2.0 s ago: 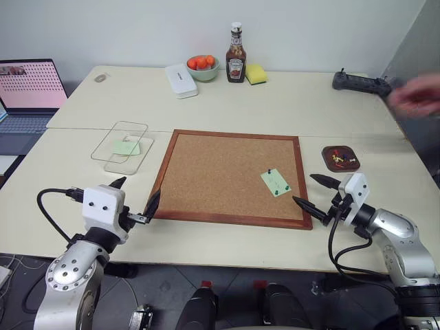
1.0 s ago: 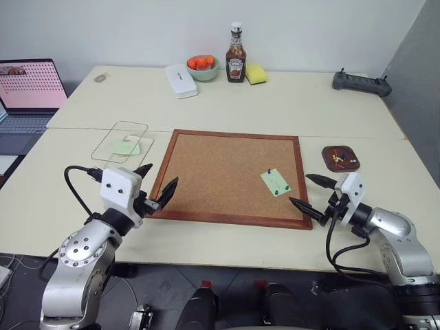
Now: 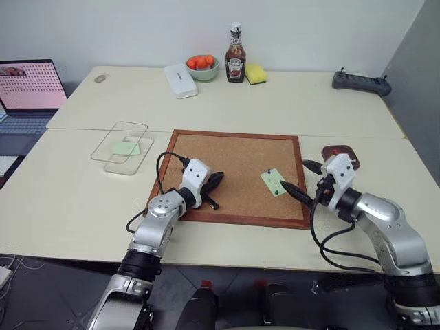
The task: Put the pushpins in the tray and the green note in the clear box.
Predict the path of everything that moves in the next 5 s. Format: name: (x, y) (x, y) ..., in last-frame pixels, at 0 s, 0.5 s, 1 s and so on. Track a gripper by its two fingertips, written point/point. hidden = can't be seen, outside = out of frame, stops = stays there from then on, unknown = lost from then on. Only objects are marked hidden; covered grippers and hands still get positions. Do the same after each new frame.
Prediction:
blue pushpin: (269, 171) (269, 171) (269, 171) (269, 171) (269, 171) (269, 171) (269, 171) (266, 153) (292, 142) hidden hidden
right gripper: (280, 181)/(301, 162) (261, 176)/(279, 159) (261, 172)/(272, 161) (265, 166)/(269, 162) (265, 167)/(268, 163) (265, 173)/(271, 168) (267, 171)/(269, 168) (264, 153)/(266, 151) (307, 146)/(310, 144) (333, 156)/(338, 151) (323, 165)/(333, 154)

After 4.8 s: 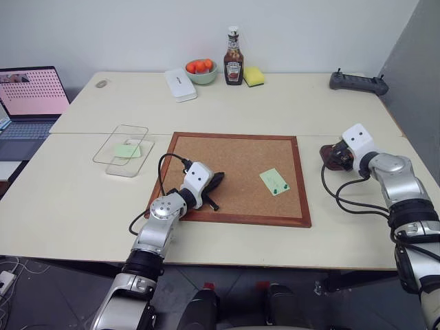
green pushpin: (286, 186) (286, 186) (286, 186) (286, 186) (286, 186) (288, 177) hidden hidden hidden (335, 153) (336, 154)
right gripper: (331, 159)/(341, 149) (311, 174)/(321, 162) (290, 189)/(300, 174) (283, 191)/(289, 181) (284, 187)/(286, 184) (287, 177)/(288, 174) (319, 159)/(321, 157) (338, 155)/(340, 153) (337, 156)/(342, 150) (309, 174)/(318, 165) (282, 191)/(289, 181)

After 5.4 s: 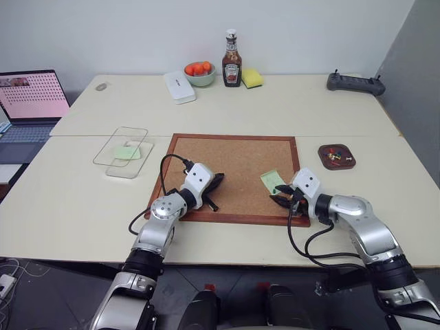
green pushpin: (274, 191) (274, 191) (271, 178) (266, 171) (262, 167) (258, 164) (257, 163) (257, 156) (259, 144) (263, 140) (281, 142)
green paper note: (274, 182) (275, 182) (273, 168) (268, 160) (263, 154) (260, 150) (259, 150) (256, 149) (254, 150) (259, 153) (258, 157)
left gripper: (223, 173)/(225, 175) (224, 173)/(225, 175) (222, 173)/(224, 175) (239, 164)/(240, 166) (259, 152)/(261, 154) (268, 145)/(269, 147) (267, 144)/(268, 146) (264, 144)/(265, 146) (261, 143)/(262, 145) (263, 144)/(264, 146) (259, 146)/(260, 147)
right gripper: (269, 196)/(275, 187) (271, 191)/(273, 189) (269, 178)/(270, 176) (265, 172)/(266, 169) (260, 167)/(261, 165) (256, 164)/(258, 162) (255, 163)/(256, 161) (255, 156)/(256, 154) (257, 144)/(259, 142) (261, 140)/(263, 138) (279, 142)/(281, 139)

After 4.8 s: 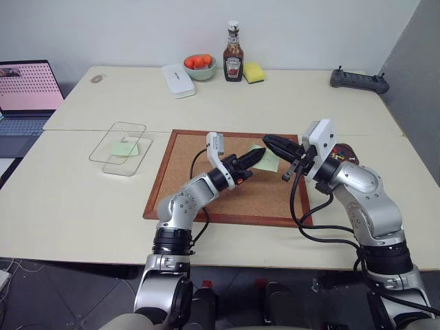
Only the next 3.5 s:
blue pushpin: (342, 154) hidden hidden hidden hidden (336, 153) (334, 151) (332, 149)
green pushpin: (340, 154) hidden hidden hidden hidden (334, 153) (332, 151) (330, 149)
green pushpin: (264, 139) (306, 146) hidden hidden hidden (329, 155) (327, 153) (325, 151)
green paper note: (264, 158) (249, 155) (248, 149) (209, 147) (162, 144) (118, 146) (116, 149) (114, 151)
left gripper: (265, 147)/(266, 148) (250, 144)/(251, 146) (249, 139)/(250, 140) (209, 135)/(211, 137) (160, 132)/(162, 133) (115, 133)/(118, 135) (102, 133)/(117, 133) (89, 133)/(117, 132)
right gripper: (262, 139)/(264, 136) (304, 146)/(306, 144) (331, 155)/(333, 153) (299, 160)/(303, 151) (258, 162)/(264, 148) (210, 164)/(217, 144) (206, 164)/(214, 144) (203, 163)/(211, 144)

